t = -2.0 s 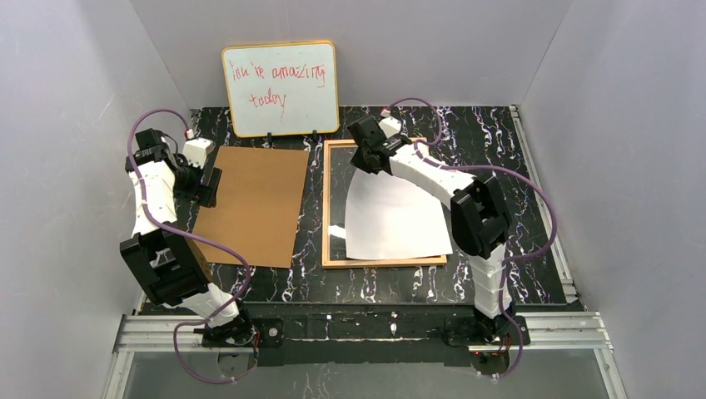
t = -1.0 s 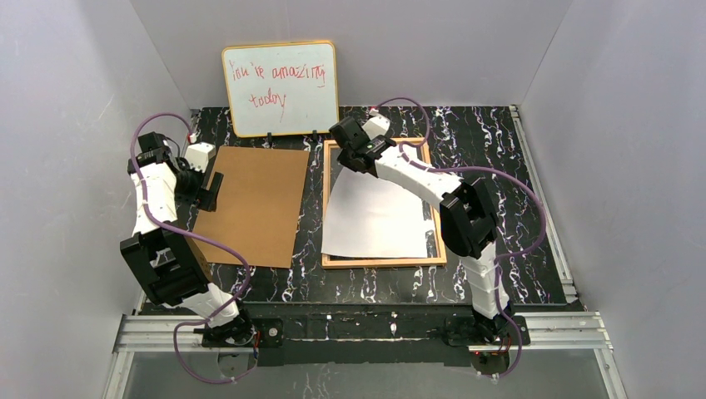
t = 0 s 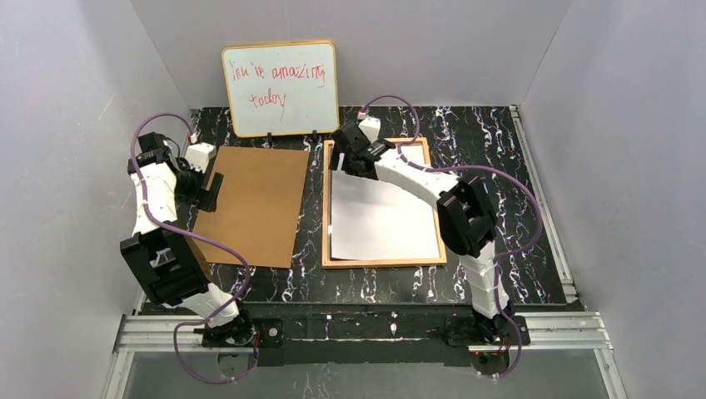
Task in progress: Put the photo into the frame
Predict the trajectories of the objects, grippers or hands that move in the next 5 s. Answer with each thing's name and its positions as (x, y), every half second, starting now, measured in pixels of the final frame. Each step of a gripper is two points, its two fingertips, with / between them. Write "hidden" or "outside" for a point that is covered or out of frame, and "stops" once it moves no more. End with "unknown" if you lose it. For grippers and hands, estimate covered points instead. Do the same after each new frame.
brown backing board: (252, 205) (252, 205) (252, 205) (252, 205) (254, 204) (251, 207) (256, 203) (271, 202) (297, 171) (326, 127) (315, 140)
robot's left gripper: (185, 199)/(216, 209) (184, 198)/(214, 207) (170, 196)/(193, 200) (178, 207)/(197, 210) (187, 207)/(205, 211) (188, 207)/(206, 212) (201, 212)/(218, 218) (215, 219)/(238, 226) (220, 144)/(245, 183) (250, 159)/(264, 201) (253, 156)/(259, 186)
robot's right gripper: (339, 166)/(366, 172) (326, 166)/(353, 172) (278, 193)/(305, 194) (287, 205)/(313, 207) (281, 199)/(304, 206) (275, 202)/(291, 212) (259, 200)/(269, 207) (288, 210)/(289, 210) (313, 174)/(313, 174) (351, 135)/(351, 135) (344, 145)/(344, 145)

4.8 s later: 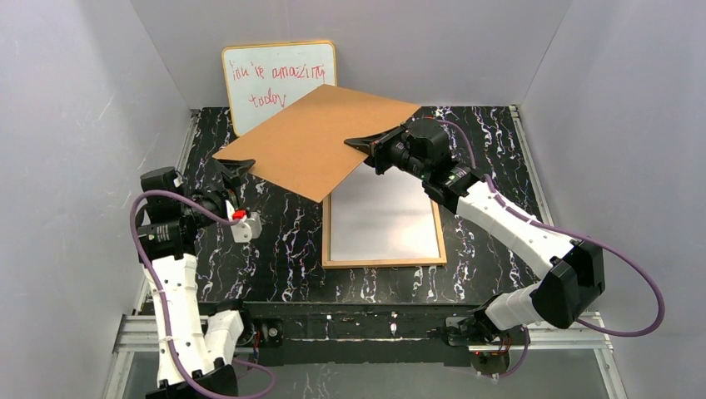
brown backing board: (319, 138) (306, 146) (300, 142) (313, 164) (320, 186) (318, 185) (315, 173) (353, 154) (383, 174) (399, 187) (393, 188)
robot's left gripper: (254, 161)/(262, 197) (259, 158)/(261, 173) (254, 152)/(255, 154) (257, 160)/(257, 163) (262, 186)/(262, 189) (262, 185)/(262, 188) (248, 129)/(265, 172) (210, 88)/(248, 110) (244, 157)/(270, 173) (267, 183)/(288, 202) (279, 190)/(300, 207)
robot's right gripper: (347, 142)/(347, 142) (332, 156)/(332, 156) (329, 148)/(337, 166) (378, 148)/(391, 134) (359, 204)/(359, 171) (345, 200)/(346, 188) (342, 175)/(342, 175) (383, 136)/(383, 136) (435, 163)/(435, 163) (435, 166)/(435, 166) (423, 172)/(423, 172)

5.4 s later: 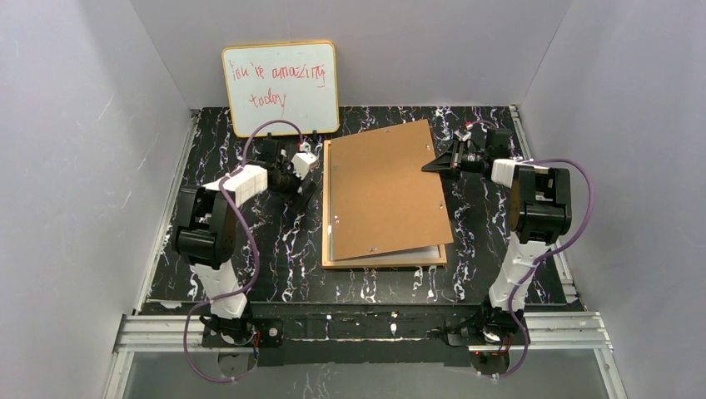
brown backing board: (387, 188) (387, 190) (385, 191) (385, 191) (384, 193) (381, 193) (380, 195) (379, 196) stops
robot's left gripper: (286, 192)/(306, 209) (293, 190)/(314, 207) (295, 189)/(316, 206) (296, 189)/(317, 206) (296, 189)/(317, 206) (301, 189)/(321, 207) (299, 189)/(319, 208) (296, 188)/(316, 208) (293, 189)/(313, 208) (291, 182)/(311, 200) (301, 192)/(320, 205)
robot's right gripper: (422, 168)/(422, 168) (421, 169)/(421, 169) (420, 170)/(420, 170) (418, 171)/(418, 171) (417, 176)/(417, 176) (413, 177)/(413, 177) (400, 173)/(410, 183) (396, 177)/(418, 187) (401, 172)/(426, 180) (402, 153)/(426, 161) (347, 187)/(367, 192)

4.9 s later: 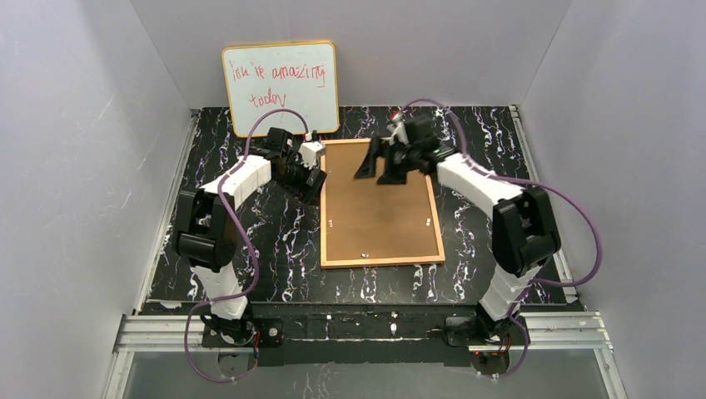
robot's left gripper: (299, 191)/(319, 204) (307, 209)/(319, 215) (312, 210)/(321, 212) stops
robot's right gripper: (357, 176)/(377, 182) (331, 216)/(346, 217) (330, 222)/(343, 223) (326, 224)/(337, 225) (324, 222)/(334, 222) stops

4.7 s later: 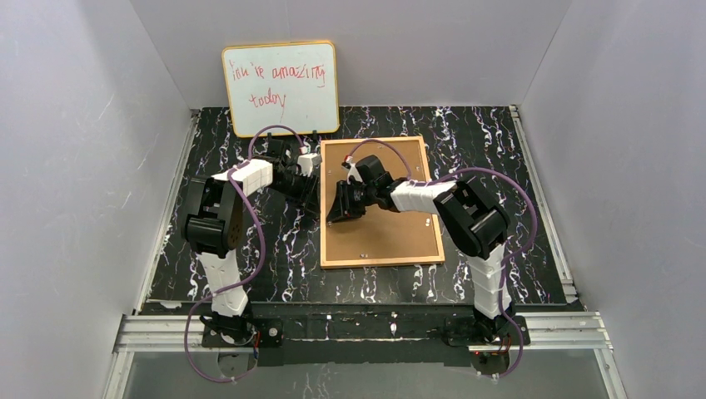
robot's left gripper: (314, 211)/(321, 213) (314, 211)/(321, 213) (314, 211)/(320, 213) (314, 211)/(320, 213) (318, 190)/(326, 192) stops
robot's right gripper: (327, 220)/(332, 220) (325, 221)/(329, 221) (323, 221)/(326, 222) (323, 218)/(326, 219) (342, 162)/(352, 165) (337, 169)/(344, 172) (323, 173)/(330, 175) (324, 173)/(330, 175) (328, 172)/(334, 174) (327, 172)/(331, 174) (324, 171)/(328, 173)

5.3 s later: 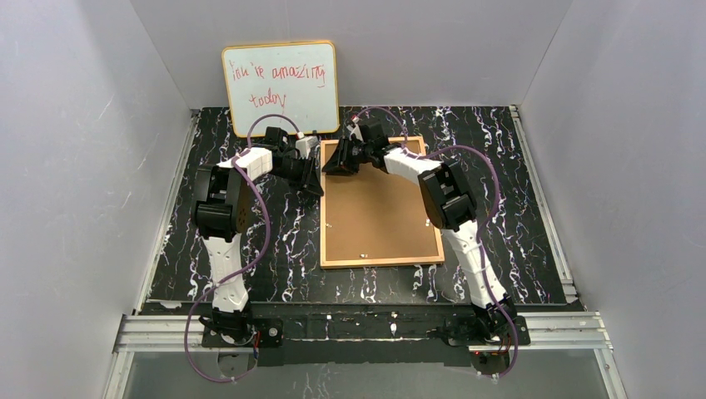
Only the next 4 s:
brown backing board: (378, 201) (378, 201) (378, 201) (378, 201) (378, 202) (374, 204) (368, 215) (363, 231) (363, 231)
wooden picture frame: (378, 201) (378, 201) (378, 201) (378, 201) (378, 202) (374, 204) (368, 215) (363, 231) (363, 231)
robot's left gripper: (320, 194)/(323, 194) (319, 193)/(322, 194) (304, 197)/(313, 200) (319, 216)/(327, 222) (321, 201)/(329, 209) (302, 223)/(308, 232) (324, 246)/(328, 259) (340, 246)/(343, 265) (284, 171)/(300, 184)
robot's right gripper: (322, 171)/(326, 173) (323, 169)/(328, 173) (390, 124)/(405, 137) (418, 151)/(434, 167) (407, 148)/(424, 163) (405, 146)/(421, 161) (385, 147)/(402, 159) (350, 161)/(369, 169) (416, 162)/(439, 176)

